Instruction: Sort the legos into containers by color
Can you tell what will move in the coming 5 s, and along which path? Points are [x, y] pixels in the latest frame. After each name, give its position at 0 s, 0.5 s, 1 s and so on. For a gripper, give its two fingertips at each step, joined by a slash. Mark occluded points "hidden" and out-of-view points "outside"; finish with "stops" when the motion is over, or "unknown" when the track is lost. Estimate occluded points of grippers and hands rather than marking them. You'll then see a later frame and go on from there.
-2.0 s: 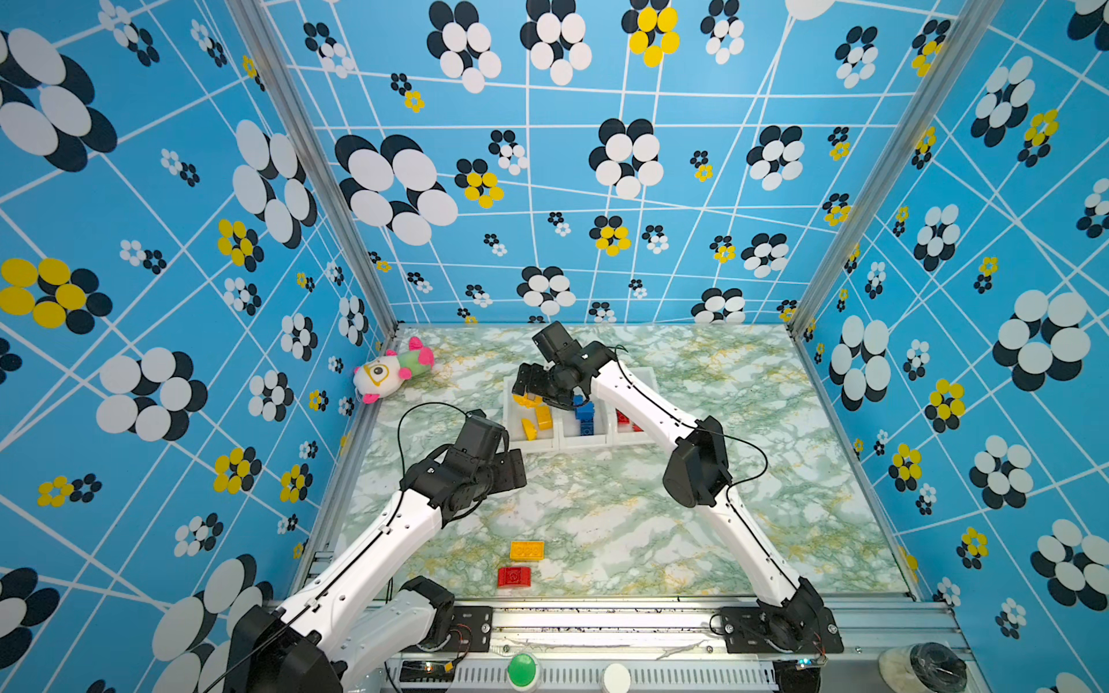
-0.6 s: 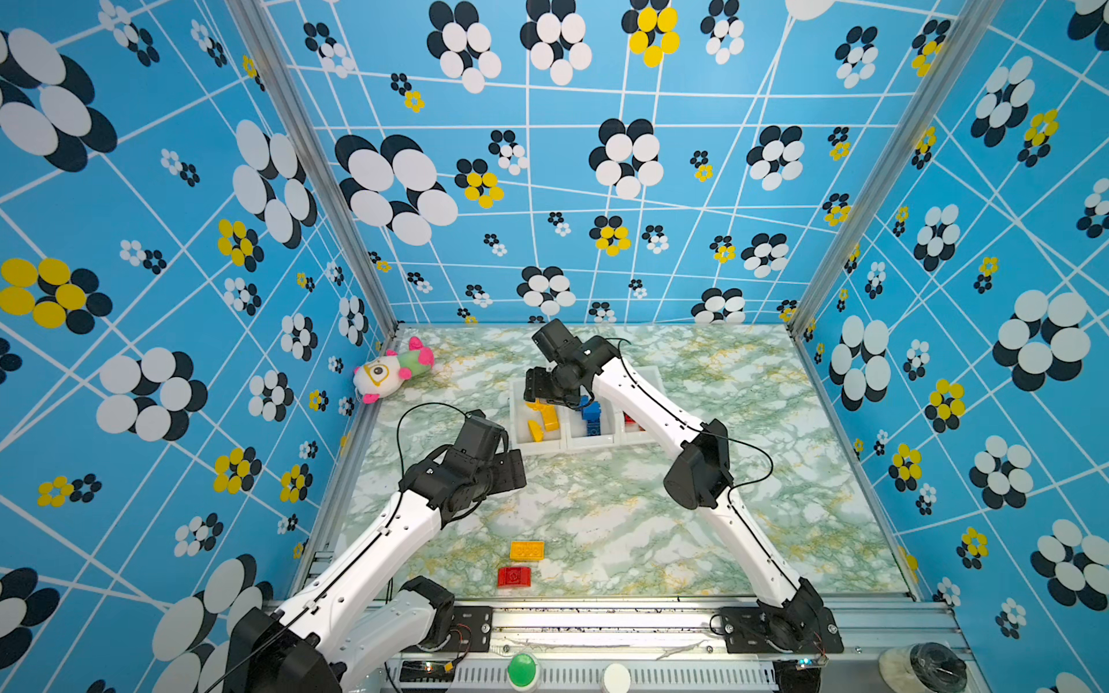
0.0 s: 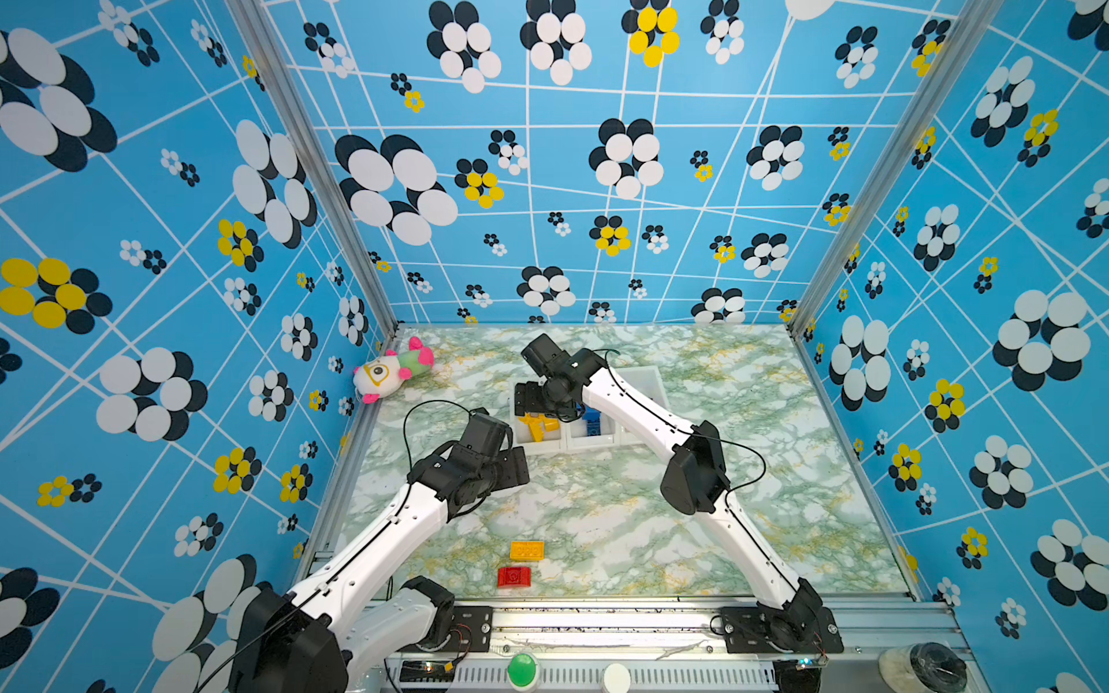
robot's left gripper: [485, 473]/[524, 464] [485, 466]/[524, 456] [480, 466]/[518, 454] [479, 466]/[518, 454] [481, 481]/[520, 470] [493, 524]/[533, 518] [499, 549]/[537, 547] [504, 552]/[545, 554] [510, 548]/[551, 551] stops
robot's right gripper: [517, 409]/[553, 412] [510, 404]/[548, 413] [511, 415]/[548, 423] [512, 398]/[551, 406] [521, 399]/[561, 406] [545, 423]/[586, 429] [556, 433]/[598, 439] [558, 431]/[599, 438] [563, 425]/[604, 433] stops

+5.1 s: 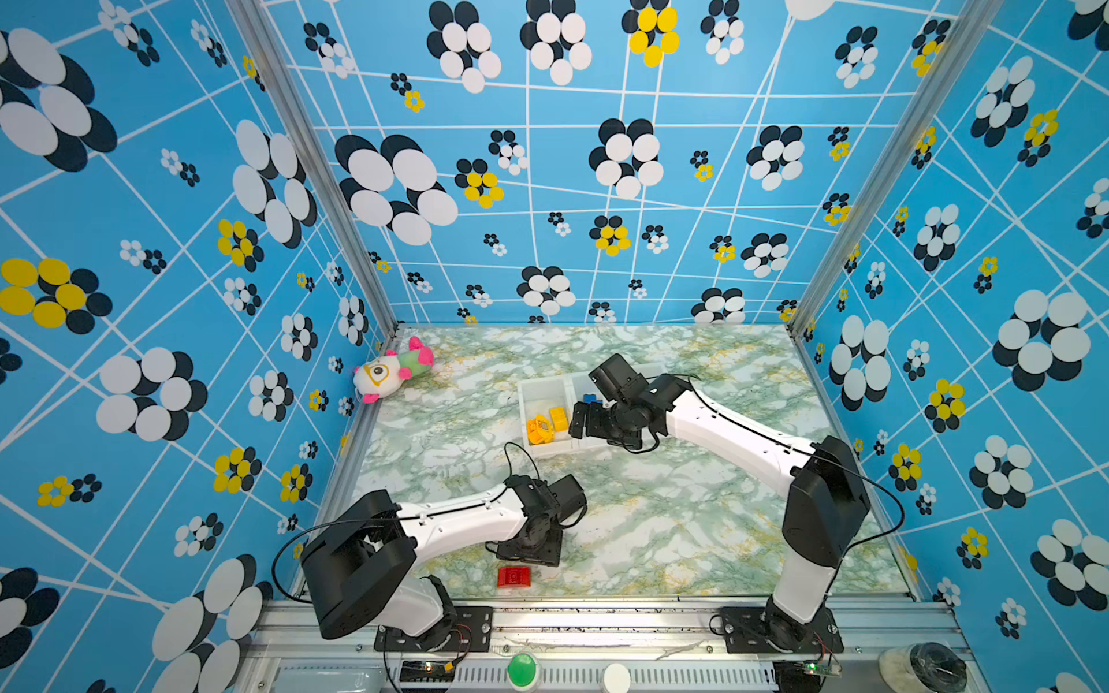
robot's left gripper: [515, 554]/[548, 558] [516, 551]/[547, 555] [514, 514]/[545, 515] [520, 444]/[550, 445] [531, 405]/[558, 406] [529, 399]/[564, 401] [526, 395]/[563, 395] [513, 433]/[552, 433] [488, 509]/[531, 512] [480, 552]/[525, 555] [488, 571]/[532, 570]
robot's right gripper: [570, 430]/[611, 439] [571, 430]/[612, 438] [588, 429]/[629, 440] [606, 431]/[647, 446] [609, 430]/[649, 447] [609, 430]/[649, 446] [609, 430]/[649, 446] [610, 434]/[651, 450] [614, 443]/[654, 459] [619, 453]/[659, 468] [622, 454]/[663, 469]

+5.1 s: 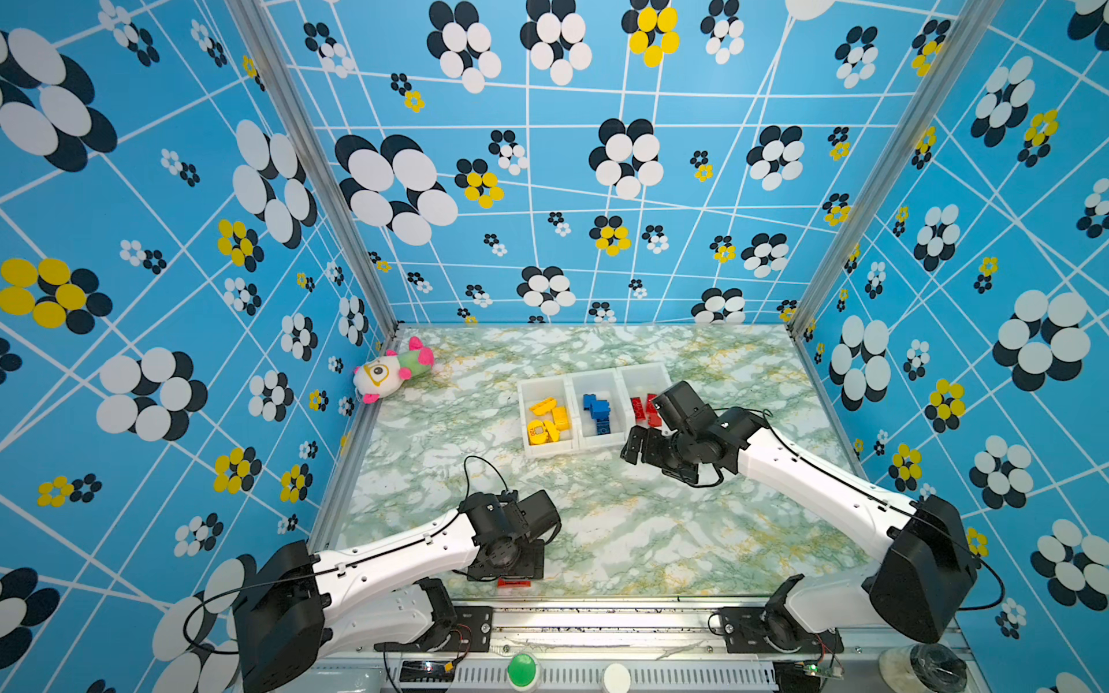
red lego brick: [513, 577] [513, 577] [513, 577] hidden hidden hidden hidden hidden hidden hidden [643, 402]
robot's left gripper: [491, 571]/[534, 570] [496, 573]/[539, 572] [496, 582]/[536, 580] [502, 581]/[533, 580] [499, 578]/[530, 577] [509, 555]/[540, 554] [537, 510]/[567, 512] [574, 463]/[604, 466] [608, 417]/[636, 421] [634, 392]/[661, 395] [630, 388]/[662, 391]
robot's right gripper: [622, 454]/[664, 469] [625, 457]/[667, 472] [627, 455]/[668, 470] [628, 454]/[669, 469] [629, 451]/[670, 467] [630, 453]/[671, 468] [642, 461]/[684, 478] [659, 472]/[700, 492] [671, 473]/[712, 496] [677, 475]/[719, 499] [679, 478]/[722, 502]

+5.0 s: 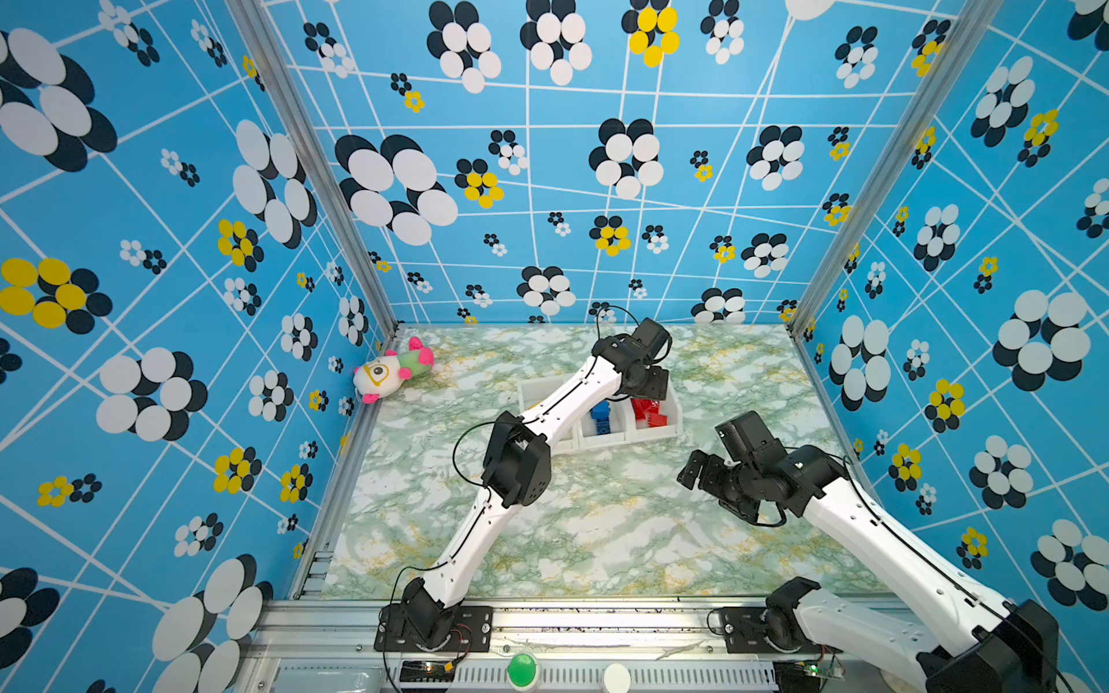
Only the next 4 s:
robot's left gripper: [629, 388]/[662, 390] [630, 385]/[666, 388] [621, 377]/[661, 381] [534, 411]/[575, 412] [454, 439]/[496, 431] [428, 429]/[470, 420] [420, 430]/[459, 422] [421, 424]/[459, 417] [412, 422]/[450, 414]
robot's right gripper: [680, 478]/[722, 502] [680, 478]/[723, 502] [681, 474]/[724, 497] [683, 460]/[726, 480] [692, 442]/[737, 459] [711, 417]/[757, 428] [731, 408]/[776, 416] [727, 408]/[770, 414] [725, 414]/[768, 420]

